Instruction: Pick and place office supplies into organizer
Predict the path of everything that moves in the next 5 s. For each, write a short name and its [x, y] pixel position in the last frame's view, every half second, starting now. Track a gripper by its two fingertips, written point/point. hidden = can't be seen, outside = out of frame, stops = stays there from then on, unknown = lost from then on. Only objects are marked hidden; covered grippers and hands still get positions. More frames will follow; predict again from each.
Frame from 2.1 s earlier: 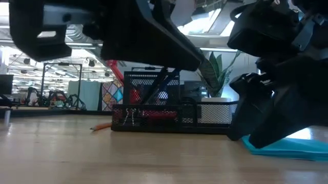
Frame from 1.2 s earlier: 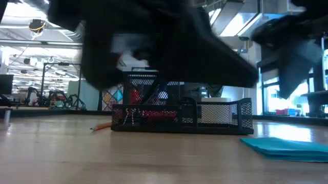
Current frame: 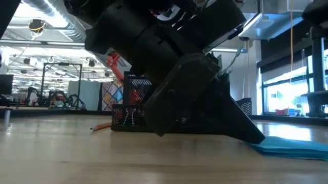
blue sticky note pad: [292, 147] [292, 147] [289, 146] [286, 144] [283, 142] [284, 140] [286, 134] [270, 108] [229, 56] [215, 60] [211, 90]
robot's left gripper: [258, 137]/[261, 143] [255, 140]/[258, 145] [255, 141]/[258, 146] [255, 141]/[258, 146] [254, 142]/[257, 147] [254, 142]/[257, 148] [249, 134]/[252, 140] [199, 19]/[190, 12] [126, 33]/[117, 33] [107, 20]/[101, 17] [103, 31]/[97, 28]
robot's right gripper: outside outside outside/[324, 135] outside/[302, 116] [326, 150]/[288, 115] [325, 146]/[304, 129] [324, 143]/[320, 140] [320, 100]/[318, 99] [254, 12]/[254, 12] [234, 52]/[233, 51] [221, 85]/[220, 85]

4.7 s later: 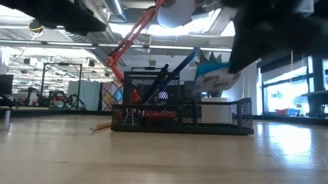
blue sticky note pad: [217, 77] [208, 100] [210, 106] [212, 114] [213, 126] stops
robot's left gripper: [105, 26]/[99, 23] [103, 31]/[97, 29] [102, 32]/[97, 29] [102, 32]/[97, 29] [100, 31]/[94, 28] [76, 23]/[64, 16] [19, 50]/outside outside outside outside outside
robot's right gripper: [232, 69]/[232, 68] [219, 94]/[219, 93] [222, 102]/[221, 100] [227, 107]/[223, 101] [235, 102]/[227, 94] [257, 35]/[249, 35] [262, 26]/[254, 31] [252, 41]/[246, 44] [251, 42]/[245, 44] [243, 46]/[239, 48] [244, 47]/[239, 48]

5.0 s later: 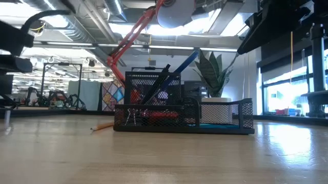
black pen: hidden [1, 136] [3, 134] [2, 134] [41, 67] [95, 46] [126, 40] [139, 62] [142, 76] [139, 77] [137, 81]
robot's left gripper: outside outside outside outside [17, 77]/[11, 77] [89, 47]/[86, 49] [123, 33]/[121, 36] [133, 47]/[130, 49] [137, 53]/[134, 55] [137, 53]/[133, 56] [141, 42]/[136, 45]

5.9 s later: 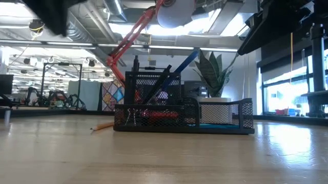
black pen: hidden hidden hidden hidden hidden hidden hidden [50, 56] [91, 30] [120, 23] [125, 43]
robot's left gripper: [67, 36]/[60, 35] outside outside outside outside outside outside outside [83, 46]/[82, 47] [117, 26]/[116, 28] [132, 25]/[130, 27]
robot's right gripper: [245, 47]/[240, 49] [245, 48]/[240, 49] [242, 48]/[238, 49] [241, 49]/[237, 50] [241, 49]/[237, 50] [237, 51]/[234, 52] stops

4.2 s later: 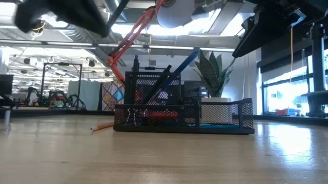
black pen: [117, 12] [122, 31] [127, 51] [131, 72] [135, 87] [139, 92] [142, 92] stops
robot's left gripper: [106, 32]/[105, 34] [121, 27]/[120, 29] [137, 31]/[136, 33] [141, 50]/[138, 51] [141, 54]/[139, 55] [145, 51]/[139, 55] [135, 18]/[133, 25] [113, 29]/[116, 28] [112, 58]/[116, 57] [113, 76]/[117, 75] [129, 76]/[134, 73]
robot's right gripper: [238, 51]/[234, 52] [238, 51]/[234, 52] [236, 51]/[233, 52] [236, 51]/[233, 52] [236, 51]/[233, 52] [236, 51]/[233, 52] [237, 51]/[233, 52] [238, 52]/[234, 53] [238, 52]/[234, 53] [238, 52]/[235, 53] [248, 60]/[244, 61]

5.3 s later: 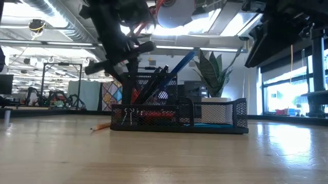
orange pencil: [109, 125] [109, 125] [109, 125] [108, 125] [103, 124] [97, 123] [73, 122] [49, 121] [30, 120] [29, 122] [28, 123]
robot's left gripper: [132, 90]/[137, 88] [124, 105]/[135, 102] [119, 121]/[132, 120] [112, 124]/[120, 123] [99, 126]/[105, 127] [88, 127]/[94, 127] [64, 124]/[64, 125] [54, 119]/[54, 119] [54, 122]/[53, 122] [58, 127]/[55, 129] [66, 127]/[63, 129]
robot's right gripper: [251, 62]/[247, 63] [254, 64]/[250, 65] [254, 64]/[250, 65] [253, 63]/[248, 63] [253, 63]/[248, 63] [253, 63]/[248, 63] [253, 63]/[248, 63] [252, 63]/[248, 63] [245, 66]/[242, 66] [239, 67]/[237, 67] [233, 68]/[232, 68]

